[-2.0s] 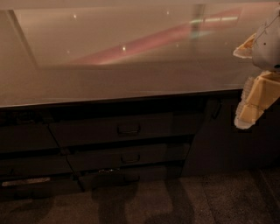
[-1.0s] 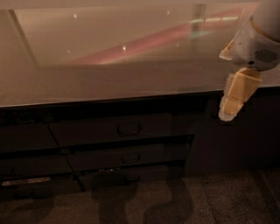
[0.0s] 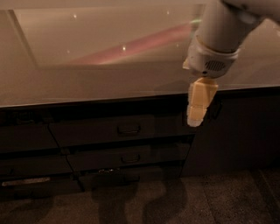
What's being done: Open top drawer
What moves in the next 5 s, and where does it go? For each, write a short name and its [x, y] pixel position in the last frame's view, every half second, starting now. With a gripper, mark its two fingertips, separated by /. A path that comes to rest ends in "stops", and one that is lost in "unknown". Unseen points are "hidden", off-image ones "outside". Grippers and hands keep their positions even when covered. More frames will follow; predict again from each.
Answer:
robot gripper with yellow fingers: [184, 67]/[193, 125] [169, 72]/[183, 130] [167, 73]/[184, 130] [161, 77]/[182, 133] [157, 84]/[178, 137] [155, 94]/[176, 141] [155, 99]/[176, 144] [153, 98]/[176, 148] [152, 98]/[176, 149] [151, 99]/[177, 150] [153, 102]/[178, 151]

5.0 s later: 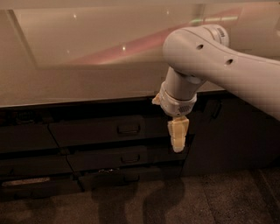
robot gripper with yellow fingers: [153, 102]/[178, 151] [153, 105]/[178, 151] [152, 106]/[179, 151] [151, 108]/[180, 151] [149, 109]/[179, 151] [146, 113]/[177, 154] [141, 125]/[174, 166] [142, 124]/[174, 165] [143, 122]/[176, 164] [143, 120]/[178, 163] [143, 118]/[177, 160]

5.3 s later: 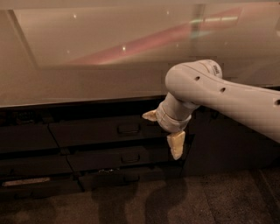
robot gripper with yellow fingers: [143, 116]/[176, 158] [147, 111]/[178, 153] [150, 105]/[180, 147] [153, 109]/[181, 147] [154, 113]/[181, 152] [151, 123]/[179, 165] [150, 129]/[179, 173] [150, 129]/[180, 174] [150, 130]/[182, 174] [149, 129]/[183, 173] [148, 129]/[182, 172]

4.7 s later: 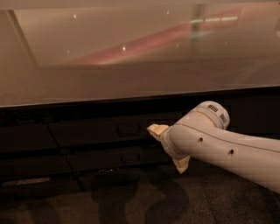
robot gripper with yellow fingers: [148, 129]/[182, 172] [150, 125]/[182, 168] [155, 113]/[185, 155] [158, 113]/[186, 154] [160, 114]/[187, 153] [162, 113]/[188, 152] [164, 112]/[189, 152] [165, 112]/[186, 150] [165, 112]/[182, 143] [165, 112]/[176, 134] [166, 114]/[174, 131]

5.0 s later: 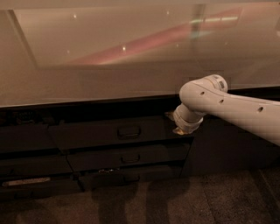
dark drawer with metal handle: [127, 129] [127, 129] [127, 130] [127, 131] [127, 131] [127, 132] [127, 133] [127, 133] [127, 134] stops
robot gripper with yellow fingers: [166, 114]/[174, 131] [166, 114]/[174, 130] [167, 115]/[174, 129] [167, 116]/[174, 129] [168, 117]/[174, 130] [168, 117]/[175, 130] [168, 119]/[175, 132] [168, 119]/[175, 132] [169, 120]/[176, 133] [170, 121]/[176, 134] [170, 124]/[177, 137]

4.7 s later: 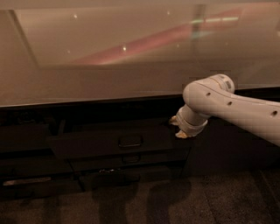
dark drawer with metal handle: [128, 135] [127, 137] [128, 137] [128, 138] [128, 139] [128, 140] [128, 142] stops
robot gripper with yellow fingers: [170, 122]/[176, 135] [171, 126]/[177, 137] [172, 128]/[178, 139] [172, 129]/[178, 140] [171, 130]/[178, 141] [172, 131]/[178, 142] [172, 134]/[179, 146] stops

